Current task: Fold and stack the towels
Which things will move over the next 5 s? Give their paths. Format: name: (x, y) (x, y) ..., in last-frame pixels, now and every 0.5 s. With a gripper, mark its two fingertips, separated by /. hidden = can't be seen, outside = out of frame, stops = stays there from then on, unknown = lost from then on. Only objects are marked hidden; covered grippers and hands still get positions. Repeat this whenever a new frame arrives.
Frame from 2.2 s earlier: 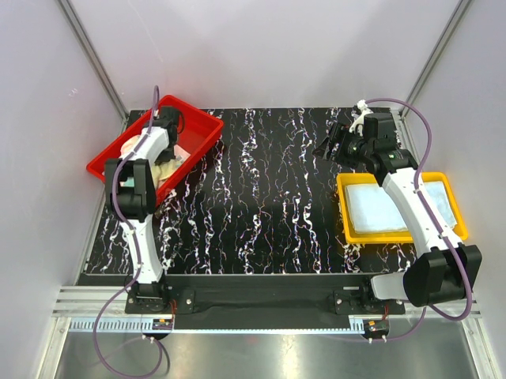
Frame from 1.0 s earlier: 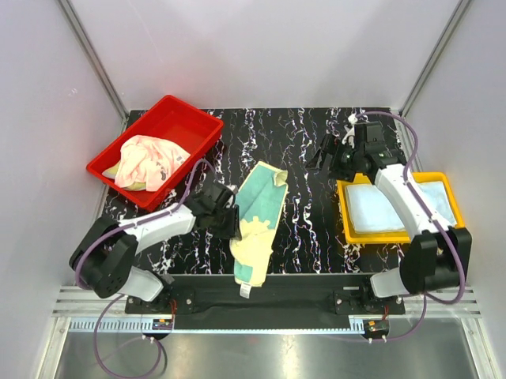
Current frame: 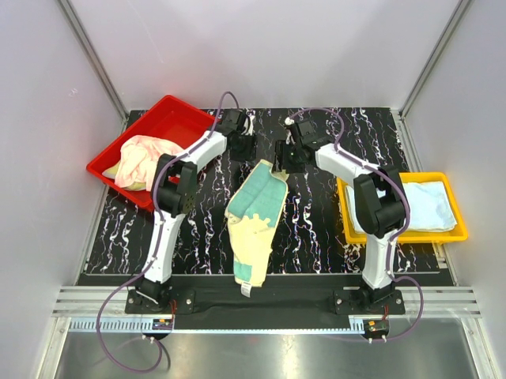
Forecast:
teal and yellow hippo towel: (256, 220) (256, 220) (256, 220) (256, 220) (258, 201) (278, 194) (283, 204) (264, 174) (268, 169) (267, 178) (266, 183)
robot's left gripper: (245, 161)/(254, 162) (252, 161)/(261, 163) (261, 160)/(268, 161) (263, 166)/(263, 166) (244, 143)/(244, 143) (234, 146)/(234, 146) (242, 152)/(242, 152) (235, 101)/(235, 101) (238, 122)/(238, 122) (236, 144)/(236, 144) (233, 168)/(233, 168)
robot's right gripper: (273, 172)/(285, 172) (267, 178)/(280, 176) (287, 181)/(287, 181) (290, 187)/(290, 187) (296, 156)/(296, 156) (335, 157)/(335, 157) (337, 156)/(337, 156) (307, 114)/(307, 114) (298, 123)/(298, 123) (305, 151)/(305, 151) (299, 176)/(299, 176)

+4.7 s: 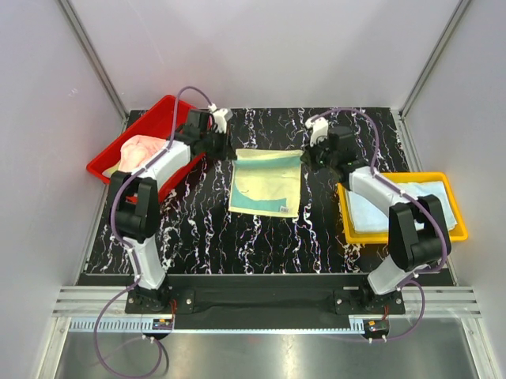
robot's left gripper: (236, 157)/(236, 157) (233, 168)/(233, 168) (221, 188)/(228, 189) (227, 203)/(234, 202) (231, 205)/(235, 205) (229, 207)/(234, 206) (235, 203)/(235, 203) (235, 201)/(235, 201) (235, 197)/(235, 197) (227, 201)/(227, 201) (227, 210)/(227, 210)
robot's right gripper: (302, 158)/(302, 158) (300, 175)/(300, 175) (298, 203)/(304, 201) (295, 199)/(301, 199) (297, 207)/(300, 207) (298, 209)/(304, 210) (301, 211)/(301, 211) (302, 209)/(302, 209) (301, 206)/(301, 206) (298, 217)/(298, 217) (297, 223)/(297, 223)

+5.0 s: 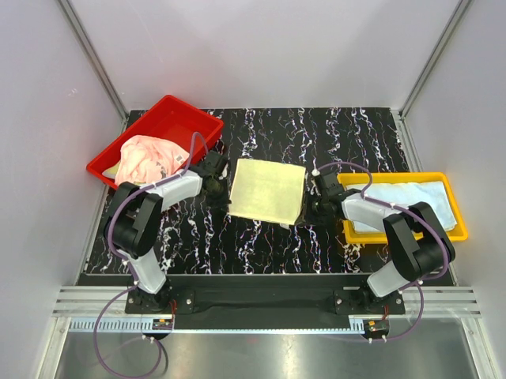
teal and yellow hippo towel: (267, 191) (267, 191) (266, 197) (265, 205) (265, 208) (266, 206) stops
robot's left gripper: (227, 210)/(227, 210) (224, 195)/(230, 195) (235, 204)/(241, 203) (232, 217)/(240, 215) (234, 183)/(241, 182) (232, 183)/(240, 183) (231, 183)/(239, 183) (229, 171)/(237, 172) (231, 175)/(237, 177) stops
robot's right gripper: (297, 223)/(297, 223) (296, 215)/(300, 216) (293, 217)/(295, 218) (300, 224)/(303, 224) (290, 186)/(291, 186) (294, 183)/(295, 183) (293, 177)/(293, 177) (291, 175)/(295, 175) (298, 166)/(303, 164) (298, 176)/(298, 176) (298, 176)/(298, 176)

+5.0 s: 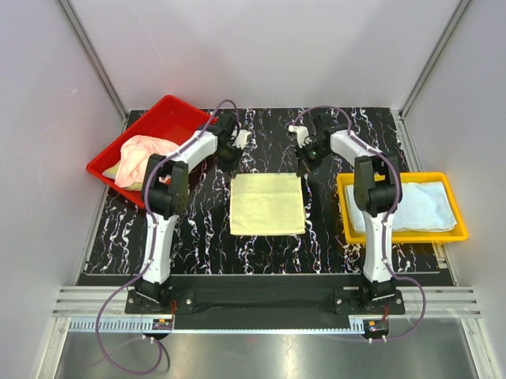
teal and yellow hippo towel: (267, 205) (268, 197) (269, 203) (269, 210) (270, 214) (270, 214) (269, 214) (268, 215) (268, 215) (268, 215) (279, 214)
robot's left gripper: (234, 176)/(234, 176) (231, 168)/(231, 168) (233, 185)/(233, 185) (234, 203)/(234, 203) (235, 222)/(235, 222) (235, 223)/(241, 226) (239, 230)/(245, 232) (237, 212)/(246, 214) (225, 210)/(234, 210) (224, 189)/(234, 189) (224, 212)/(234, 211)
robot's right gripper: (298, 175)/(298, 175) (301, 165)/(301, 165) (305, 179)/(305, 179) (303, 204)/(303, 204) (305, 214)/(305, 214) (305, 213)/(308, 210) (303, 216)/(303, 216) (300, 211)/(300, 211) (299, 225)/(299, 225) (299, 209)/(308, 209) (297, 214)/(302, 214)

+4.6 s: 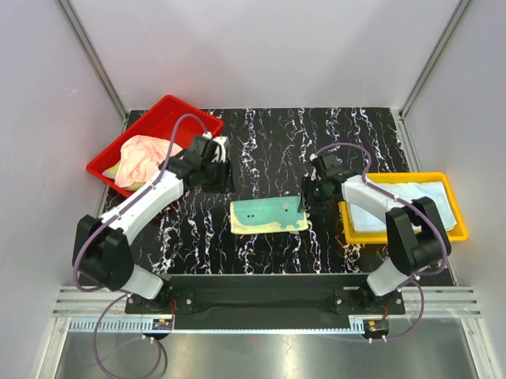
teal and yellow hippo towel: (268, 215) (281, 214) (293, 213) (306, 212) (342, 200) (368, 194) (382, 194) stops
pink towel: (150, 161) (150, 161) (150, 161) (150, 161) (150, 161) (150, 161) (150, 161) (150, 161) (150, 161) (151, 158) (203, 159)
robot's left gripper: (224, 191)/(234, 192) (224, 206)/(235, 205) (211, 189)/(221, 189) (209, 189)/(219, 188) (209, 191)/(219, 190) (208, 191)/(219, 190) (208, 185)/(219, 184) (168, 154)/(180, 149) (147, 162)/(156, 158) (154, 163)/(154, 163) (198, 100)/(198, 100)
robot's right gripper: (299, 211)/(309, 211) (297, 214)/(301, 214) (304, 218)/(304, 218) (336, 205)/(336, 205) (382, 196)/(382, 196) (408, 190)/(408, 190) (408, 181)/(425, 181) (375, 142)/(402, 149) (332, 145)/(352, 151) (318, 133)/(327, 146) (325, 111)/(334, 122)

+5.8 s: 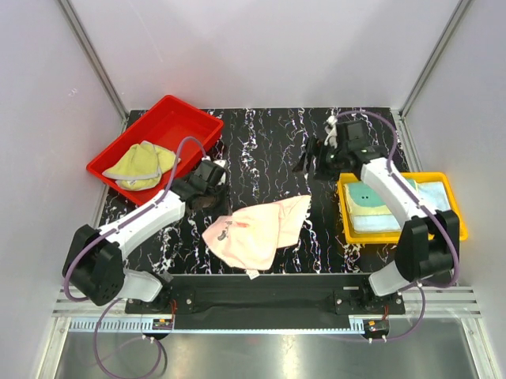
pink towel: (256, 232) (255, 234) (255, 234) (255, 234) (256, 233) (261, 227) (261, 227) (262, 226) (261, 223) (256, 219) (255, 217)
robot's left gripper: (226, 213)/(231, 213) (247, 195)/(254, 196) (218, 221)/(227, 221) (196, 233)/(207, 228) (191, 225)/(202, 220) (202, 227)/(213, 223) (213, 240)/(221, 237) (220, 241)/(220, 241) (235, 188)/(235, 188) (237, 170)/(237, 170) (237, 170)/(237, 170)
robot's right gripper: (295, 171)/(314, 177) (302, 200)/(313, 204) (283, 222)/(292, 223) (261, 267)/(273, 268) (260, 248)/(260, 248) (278, 215)/(280, 216) (276, 220)/(284, 222) (279, 220)/(291, 222) (276, 205)/(285, 203) (261, 227)/(265, 224) (270, 231)/(274, 227)

